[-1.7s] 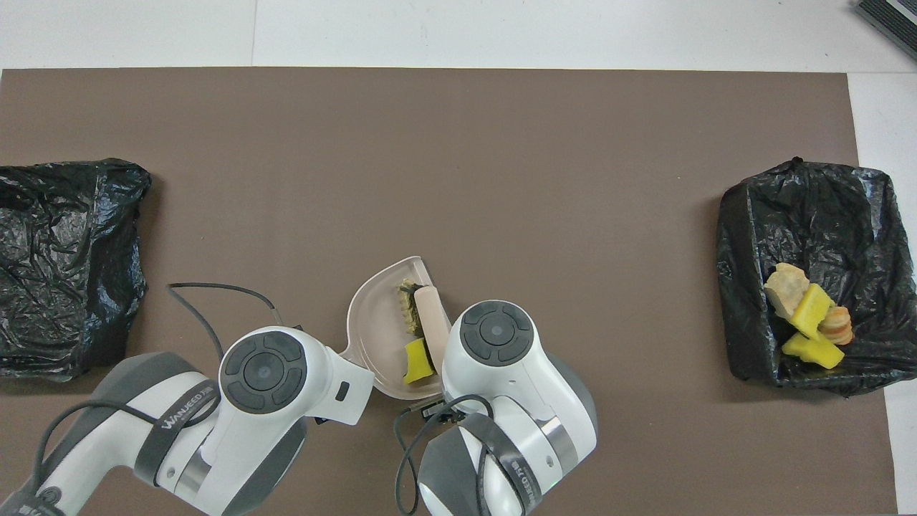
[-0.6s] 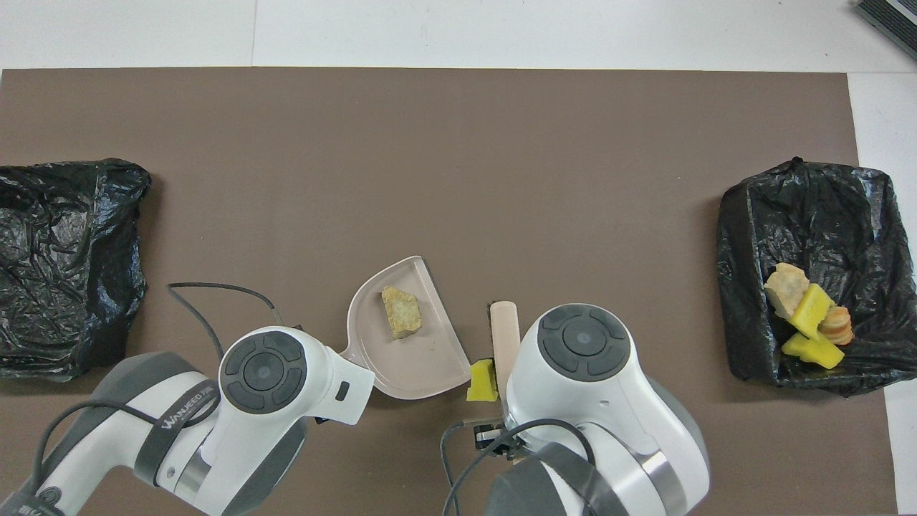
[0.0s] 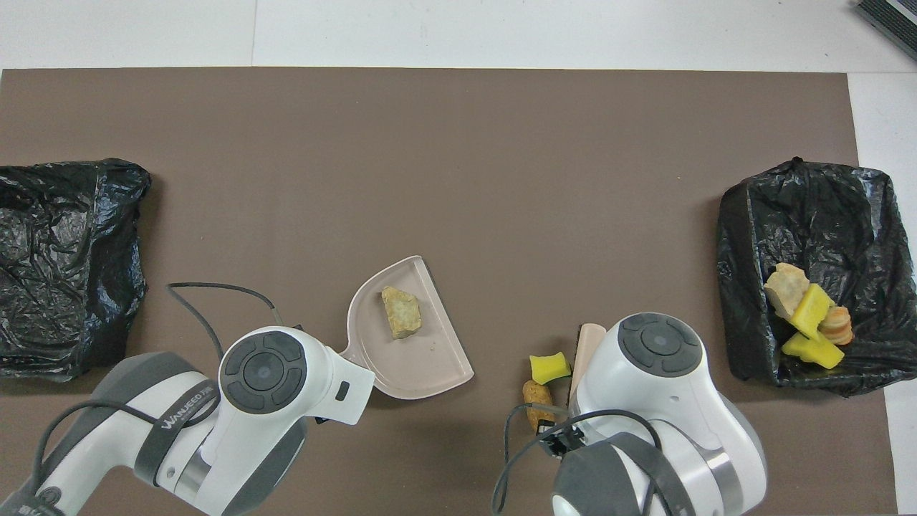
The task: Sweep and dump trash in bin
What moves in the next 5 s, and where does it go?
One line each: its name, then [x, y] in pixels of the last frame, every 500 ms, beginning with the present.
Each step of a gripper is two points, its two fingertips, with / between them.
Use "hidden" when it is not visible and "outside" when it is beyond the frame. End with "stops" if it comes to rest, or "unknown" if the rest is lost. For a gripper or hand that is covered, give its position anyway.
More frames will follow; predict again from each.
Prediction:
beige hand brush: [582, 400] [569, 419] [556, 438] [536, 443] [533, 412] [537, 349] [500, 412] [491, 466] [489, 449] [496, 383] [515, 345]
yellow-green sponge piece: [549, 367] [545, 377] [542, 387] [511, 436] [509, 435] [509, 443] hidden hidden [516, 405] [520, 345] hidden
brown nugget: [539, 404] [539, 408] [539, 411] [527, 406] [520, 374] [515, 325] [498, 318] [501, 320] [500, 320] [490, 314] [471, 302]
robot's right gripper: [582, 464]/[565, 460] [572, 468]/[556, 462] [540, 504]/[524, 495] [517, 503]/[503, 494] [514, 457]/[501, 449] [529, 381]/[515, 373] [485, 457]/[472, 446] outside/[442, 506] [460, 493]/[449, 482] [463, 424]/[450, 414] [517, 406]/[501, 401]

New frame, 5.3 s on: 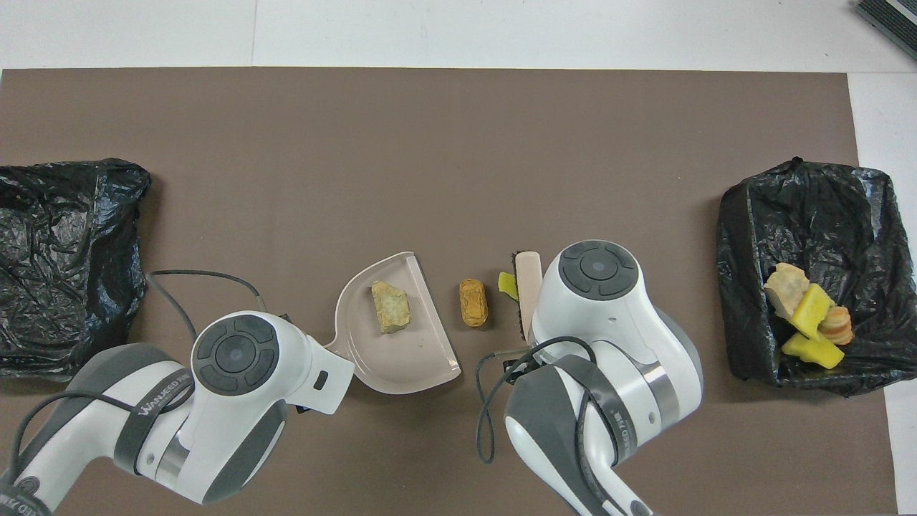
beige dustpan: [380, 330] [381, 330] [380, 329] [375, 323] [373, 302] [344, 265] [250, 216] [107, 203] [7, 237] [6, 245] [3, 258]
beige hand brush: [533, 328] [533, 327] [498, 346] [440, 384] [400, 416] [390, 415] [435, 415] [443, 448] [432, 452] [440, 447] hidden
striped bread piece: [390, 307] [391, 307] [390, 306] [385, 299] [377, 279] [343, 242] [246, 193] [117, 175] hidden hidden [30, 238]
yellow-green sponge piece: [512, 287] [505, 287] [465, 303] [415, 332] [396, 320] [359, 278] [268, 230] [126, 218] [3, 242] hidden hidden
brown nugget: [473, 302] [475, 302] [452, 322] [416, 352] [415, 334] [388, 293] [302, 238] [162, 224] [26, 261] [3, 261] [18, 280]
robot's left gripper: [307, 372]/[300, 353] [308, 372]/[301, 354] [308, 372]/[301, 354] [304, 367]/[297, 350] [309, 358]/[299, 342] [288, 327]/[276, 313] [191, 291]/[175, 279] [27, 294]/[10, 281] outside outside outside
robot's right gripper: [552, 383]/[536, 385] [561, 372]/[547, 376] [523, 394]/[508, 400] [459, 443]/[444, 447] [403, 473]/[386, 473] [381, 487]/[363, 485] [439, 486]/[421, 484] outside [442, 514]/[426, 515] [451, 503]/[433, 504] [479, 493]/[420, 497]

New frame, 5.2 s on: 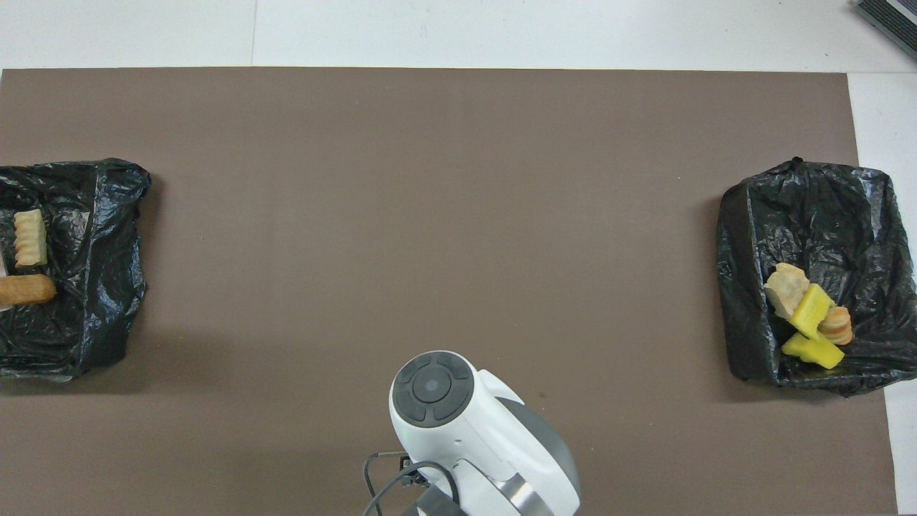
beige dustpan: [1, 264] hidden [1, 193] hidden [37, 231] [145, 211] [280, 199] [386, 209] [442, 217] [459, 232] [463, 235]
striped bread piece: [30, 238] [56, 237] [60, 236] [60, 236] [60, 236] [60, 236] hidden [60, 236] stops
yellow-green sponge piece: hidden [1, 252] [12, 249] [3, 254] hidden [20, 254] hidden [20, 254] stops
brown nugget: [26, 290] [48, 322] [59, 317] [59, 317] [59, 317] [59, 317] hidden hidden [59, 317] stops
robot's left gripper: outside outside outside outside outside [43, 261]/[29, 239] [214, 283]/[194, 269] [390, 299]/[370, 294] [441, 291]/[421, 289] [455, 306]/[436, 303] [463, 301]/[436, 298]
robot's right gripper: [493, 481]/[431, 482] [550, 426]/[481, 434] [607, 358]/[538, 371] [716, 283]/[645, 301] [788, 254]/[711, 270] [832, 247]/[750, 251] [907, 243]/[823, 236] [889, 265]/[809, 253] [886, 258]/[806, 245] stops

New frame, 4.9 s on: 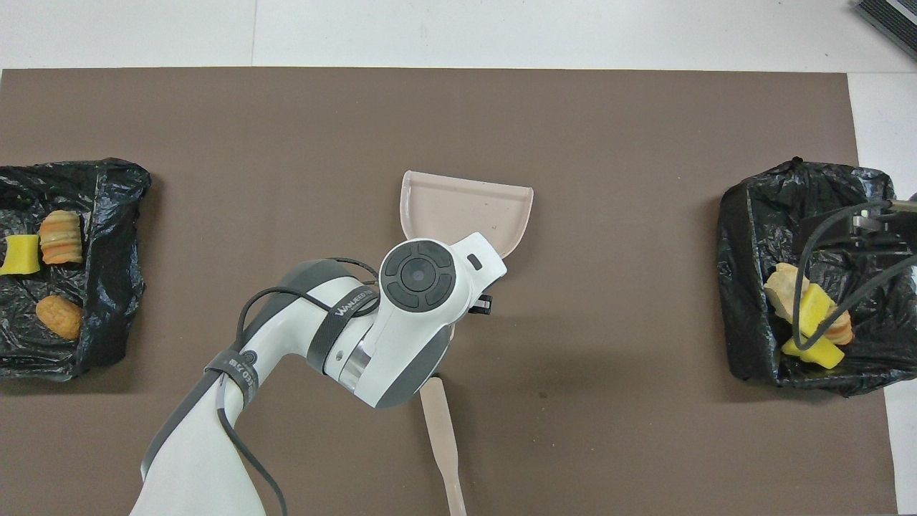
robot's left gripper: [459, 303]/[441, 300] [445, 291]/[406, 291] [348, 259]/[304, 260] [246, 255]/[199, 255] [177, 246]/[112, 244] [148, 239]/[69, 237] [114, 250]/[30, 248] [59, 261]/outside [53, 267]/outside stops

